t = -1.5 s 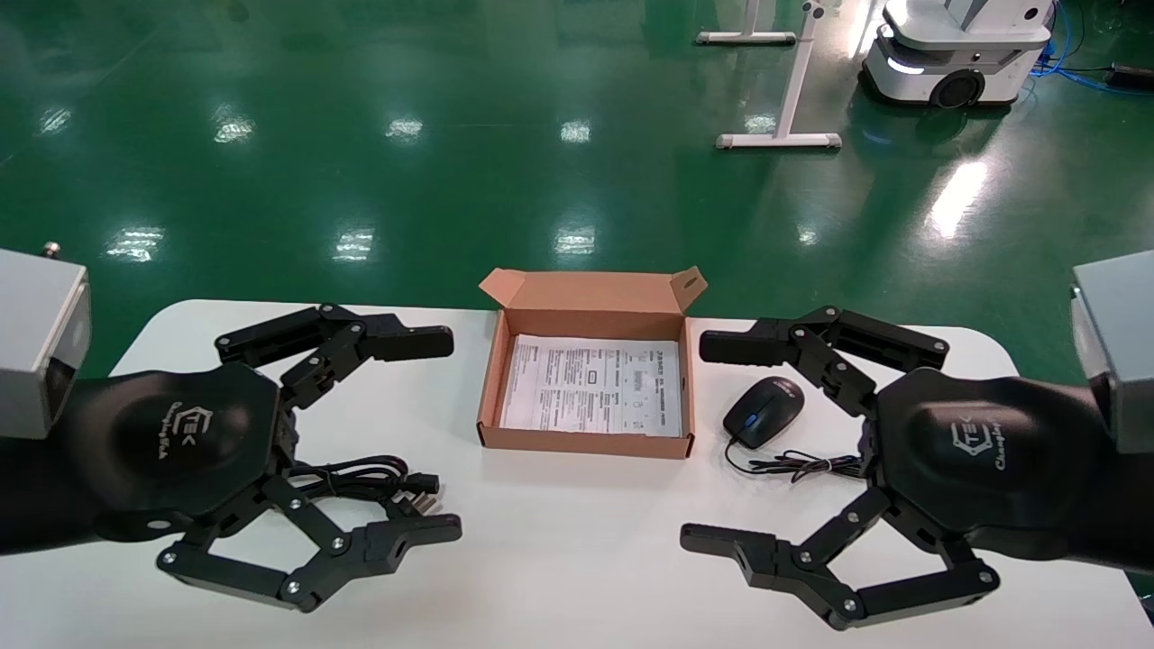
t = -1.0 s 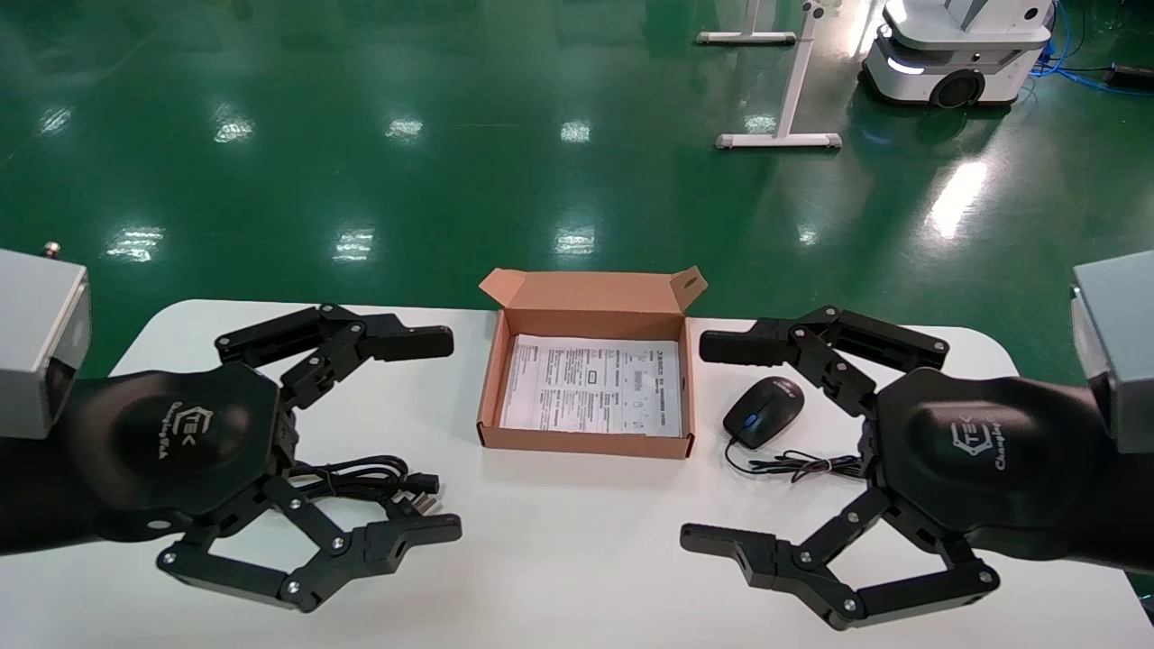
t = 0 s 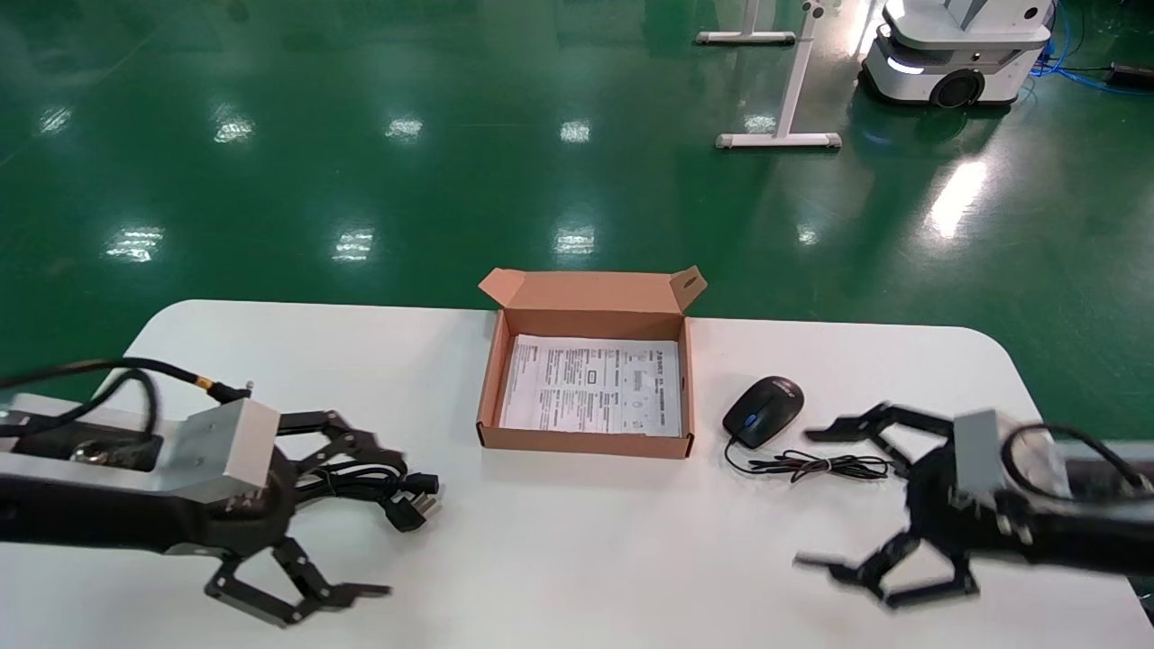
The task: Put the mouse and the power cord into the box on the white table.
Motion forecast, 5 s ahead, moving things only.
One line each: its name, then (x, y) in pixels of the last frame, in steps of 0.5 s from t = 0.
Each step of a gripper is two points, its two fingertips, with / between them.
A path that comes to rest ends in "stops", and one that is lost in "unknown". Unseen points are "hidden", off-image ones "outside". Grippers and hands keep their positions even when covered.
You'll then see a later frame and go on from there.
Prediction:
black wired mouse: (766, 416) (766, 416) (766, 416) (766, 415) (764, 411) (763, 406) (756, 364) (679, 305) (590, 329) (596, 385) (590, 398)
black bundled power cord: (357, 489) (357, 489) (357, 489) (357, 489) (357, 490) (357, 490) (357, 376) (380, 196) (400, 178) (386, 212) (415, 242)
robot's left gripper: (368, 564)/(384, 464) (312, 518)/(328, 441) (310, 522)/(326, 448) (309, 531)/(325, 460) (317, 521)/(329, 466) (327, 502)/(332, 478) (337, 387)/(337, 378) (362, 199)/(359, 191) (372, 216)/(370, 208) (360, 226)/(357, 218) (391, 257)/(389, 249)
robot's right gripper: (808, 515)/(817, 424) (835, 487)/(840, 414) (833, 482)/(837, 412) (831, 479)/(835, 413) (827, 471)/(830, 422) (823, 454)/(824, 434) (816, 345)/(817, 338) (715, 199)/(716, 193) (640, 259)/(641, 253) (599, 347)/(599, 342) (615, 337)/(615, 326)

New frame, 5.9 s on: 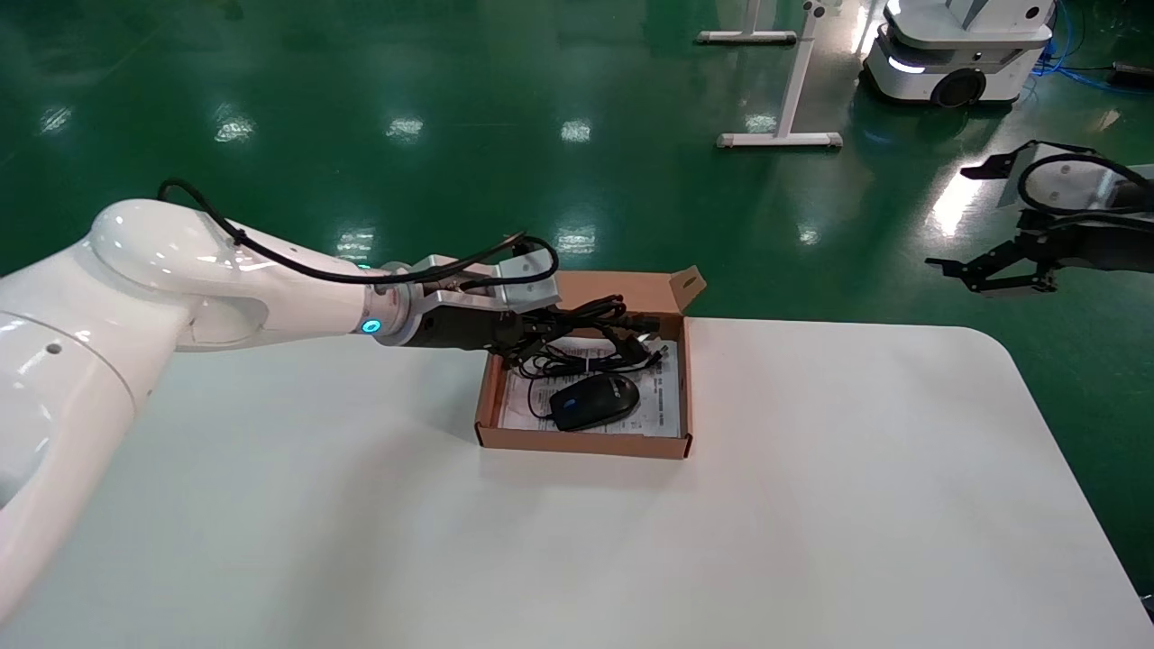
robot's left gripper: (561, 327)/(560, 320) (574, 334)/(572, 325) (581, 337)/(571, 308) (556, 346)/(533, 285) (500, 391)/(479, 294) (429, 515)/(430, 365) (423, 527)/(426, 372) (429, 514)/(430, 365) stops
robot's right gripper: (935, 254)/(960, 191) (934, 257)/(970, 181) (865, 254)/(905, 177) (802, 281)/(840, 197) (747, 366)/(775, 262) (717, 521)/(724, 371) (718, 528)/(724, 375) (719, 519)/(727, 369) stops

